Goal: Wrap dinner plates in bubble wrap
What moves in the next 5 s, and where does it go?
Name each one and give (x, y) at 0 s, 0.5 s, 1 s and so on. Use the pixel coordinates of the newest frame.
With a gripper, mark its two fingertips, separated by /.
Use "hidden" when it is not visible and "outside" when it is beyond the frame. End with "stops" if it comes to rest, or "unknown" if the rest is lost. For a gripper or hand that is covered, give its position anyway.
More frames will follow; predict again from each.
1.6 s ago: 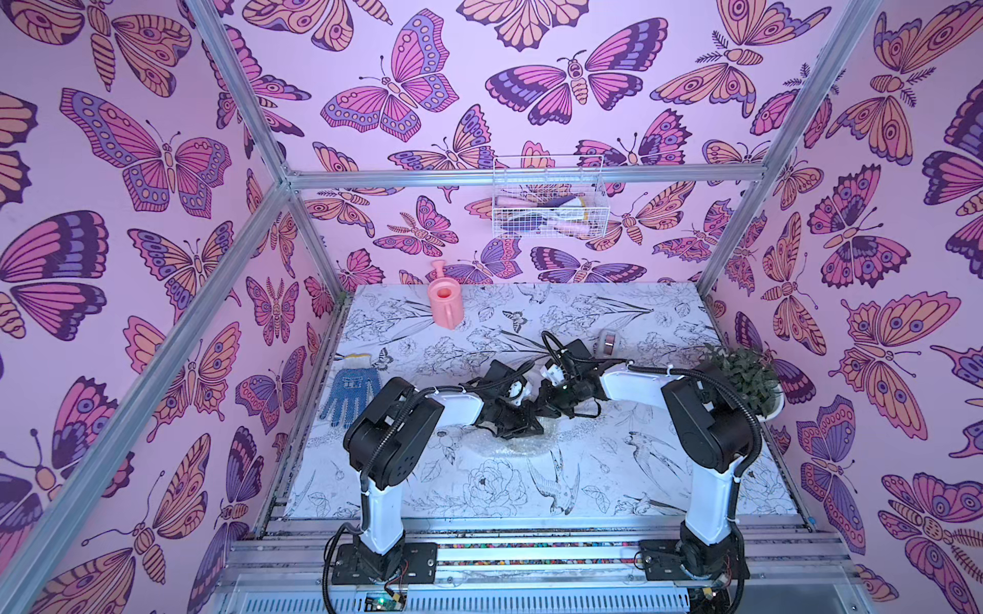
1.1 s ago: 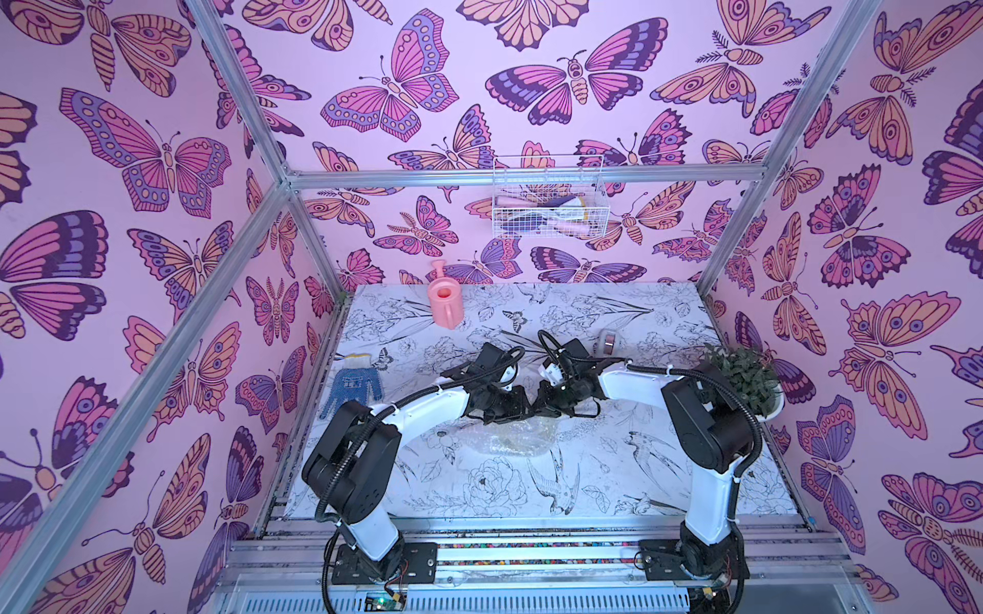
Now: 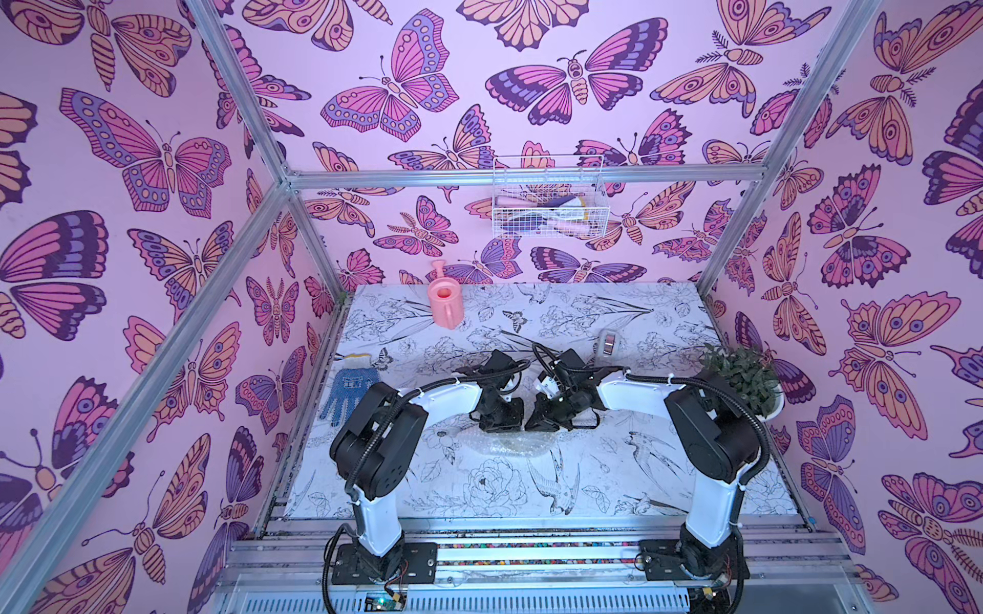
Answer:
clear bubble wrap sheet: (510, 421) (510, 421) (510, 421) (510, 421) (510, 421) (510, 421) (511, 421) (511, 421) (522, 421) (528, 419) (531, 419)
robot's left gripper: (518, 429)/(521, 429) (455, 442)/(470, 437) (452, 443)/(467, 438) (465, 423)/(470, 421) (454, 435)/(462, 432) (455, 433)/(463, 431) (456, 439)/(464, 436) (469, 430)/(470, 430) (523, 406)/(524, 406) (536, 410)/(536, 410) (543, 411)/(543, 411)

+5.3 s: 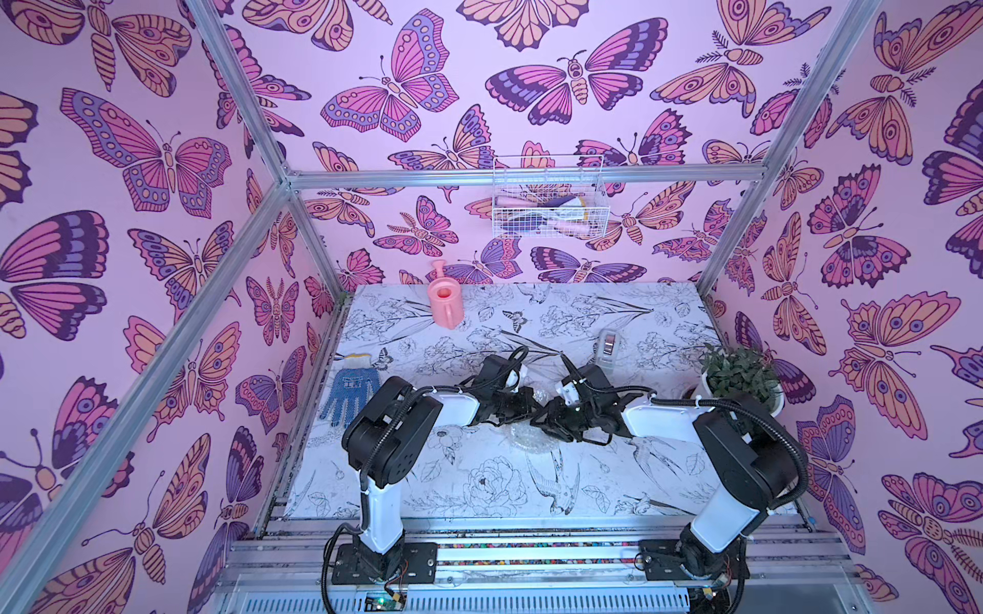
robot's left gripper: (543, 411)/(544, 411) (543, 410)/(543, 410) (542, 411)/(543, 411) (540, 411)/(541, 411) (538, 412)/(539, 412) (522, 401)/(532, 397) (498, 403)/(511, 399) (495, 415)/(510, 412) (531, 417)/(531, 417) (540, 420)/(541, 420) (539, 420)/(540, 420)
robot's right gripper: (531, 423)/(540, 430) (535, 418)/(545, 428) (530, 410)/(540, 416) (539, 414)/(539, 414) (540, 422)/(540, 422) (541, 422)/(541, 422) (542, 423)/(542, 423) (542, 423)/(542, 423) (541, 423)/(541, 423) (563, 407)/(572, 413) (608, 348)/(616, 355)

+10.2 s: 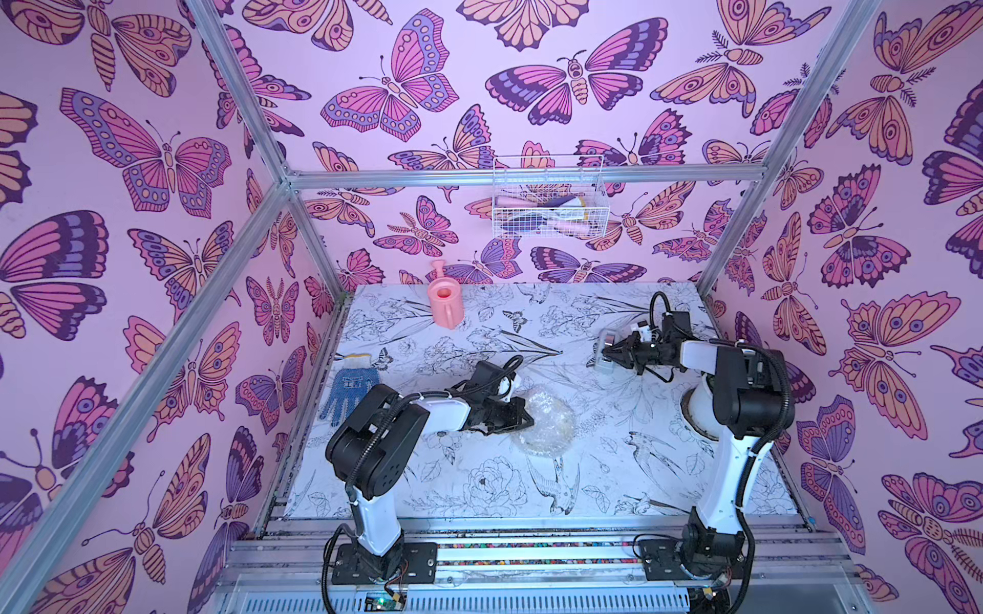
strip of clear tape: (605, 355) (605, 355) (605, 358) (603, 375) stops
robot's right gripper: (602, 351)/(603, 354) (604, 352)/(604, 352) (605, 360)/(605, 360) (601, 384)/(601, 384) (597, 406)/(597, 406) (599, 417)/(603, 426) (609, 372)/(615, 381) (607, 365)/(611, 372) (605, 366)/(610, 375) (600, 366)/(603, 374) (599, 369)/(600, 371)

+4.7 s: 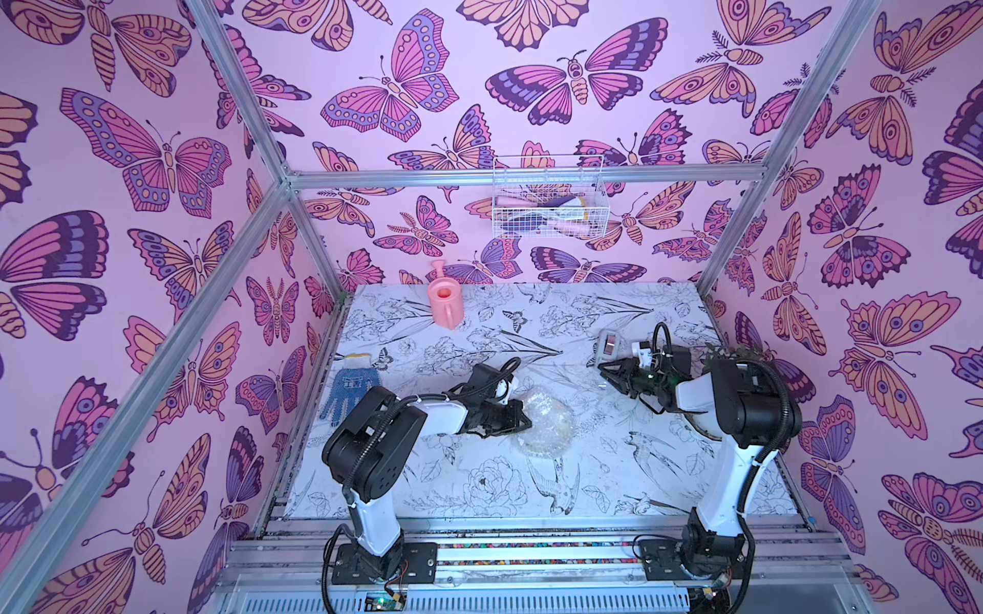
strip of clear tape: (604, 375) (602, 373) (601, 373) (599, 377) (600, 381) (593, 374) (556, 425) (536, 412) (532, 402) stops
robot's right gripper: (599, 367)/(601, 373) (600, 371)/(600, 371) (599, 373)/(599, 373) (599, 382)/(599, 382) (602, 385)/(602, 385) (595, 377)/(595, 377) (557, 437)/(557, 437) (529, 426)/(529, 426) (528, 409)/(528, 409) stops

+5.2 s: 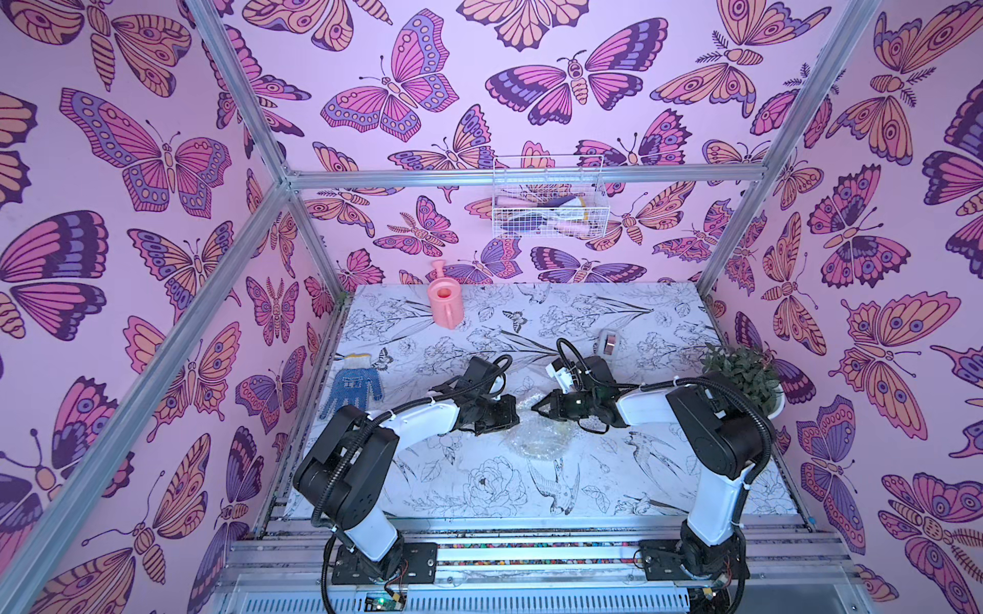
robot's left gripper: (518, 420)/(519, 420) (525, 428)/(526, 428) (527, 428)/(528, 428) (528, 428)/(529, 428) (530, 427)/(530, 427) (530, 428)/(531, 428) (530, 428)/(531, 428) (526, 427)/(527, 427) (488, 384)/(510, 383) (387, 401)/(426, 394) (360, 399)/(398, 390)
robot's right gripper: (533, 410)/(533, 410) (535, 404)/(540, 405) (544, 391)/(552, 391) (536, 430)/(536, 430) (539, 415)/(539, 415) (542, 427)/(542, 427) (542, 414)/(542, 414) (540, 409)/(540, 409) (553, 385)/(560, 388) (637, 390)/(673, 396) (650, 379)/(687, 386)

